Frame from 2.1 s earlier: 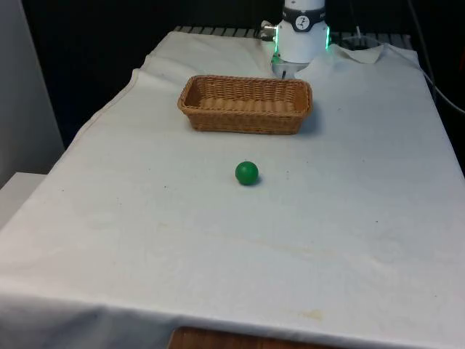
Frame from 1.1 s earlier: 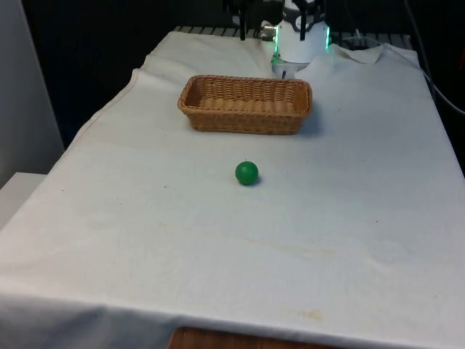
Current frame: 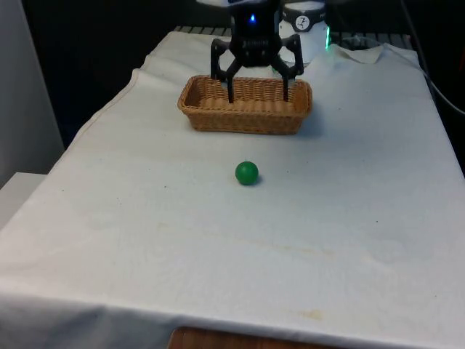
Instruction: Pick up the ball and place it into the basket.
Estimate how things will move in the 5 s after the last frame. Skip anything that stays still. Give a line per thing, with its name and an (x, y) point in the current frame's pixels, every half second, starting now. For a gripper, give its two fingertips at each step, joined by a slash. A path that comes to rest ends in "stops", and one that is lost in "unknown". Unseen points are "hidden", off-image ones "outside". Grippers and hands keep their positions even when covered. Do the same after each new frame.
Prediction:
green ball: (247, 173) (247, 173) (247, 173) (247, 173) (253, 174) (253, 158) (251, 139) (249, 119) (243, 100) (237, 84) (232, 75)
black two-finger gripper: (231, 102)/(286, 100) (231, 131)/(284, 129) (230, 153)/(281, 153) (230, 168)/(279, 168) (238, 175)/(270, 176) (239, 161)/(266, 161) (237, 142)/(265, 142) (235, 123)/(263, 122) (229, 103)/(256, 103) (223, 87)/(250, 87) (219, 78)/(245, 78)

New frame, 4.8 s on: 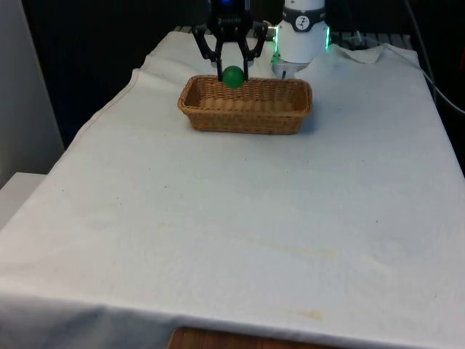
green ball: (233, 77) (231, 72) (232, 74) (233, 80) (233, 88) (234, 95) (235, 100) (236, 95) stops
black two-finger gripper: (220, 81)/(246, 80) (218, 75)/(243, 75) (220, 77)/(244, 78) (221, 83)/(244, 84) (222, 90)/(244, 92) (223, 96)/(245, 98) (217, 93)/(252, 99) (215, 91)/(254, 97) (222, 84)/(263, 86) (230, 72)/(274, 72) (239, 60)/(286, 57)

